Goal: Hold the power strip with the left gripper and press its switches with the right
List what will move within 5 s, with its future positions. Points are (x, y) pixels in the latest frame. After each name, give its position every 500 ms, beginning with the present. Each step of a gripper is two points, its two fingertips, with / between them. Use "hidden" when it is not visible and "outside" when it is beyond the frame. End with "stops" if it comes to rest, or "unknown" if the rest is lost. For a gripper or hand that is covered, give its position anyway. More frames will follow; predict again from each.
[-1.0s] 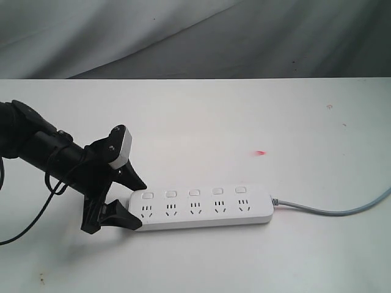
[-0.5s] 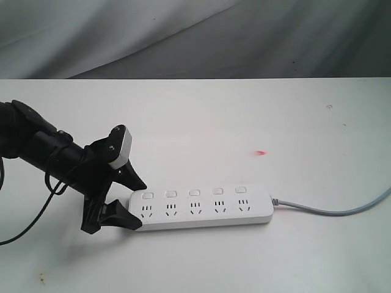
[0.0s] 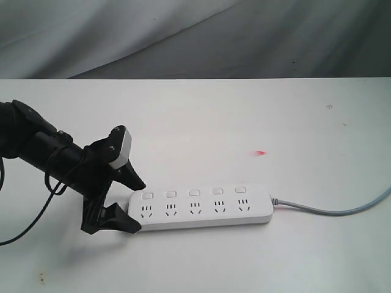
robot's left gripper: (144, 190)/(140, 229) (133, 128)/(136, 161) (70, 3)/(70, 3) outside outside outside outside outside outside stops

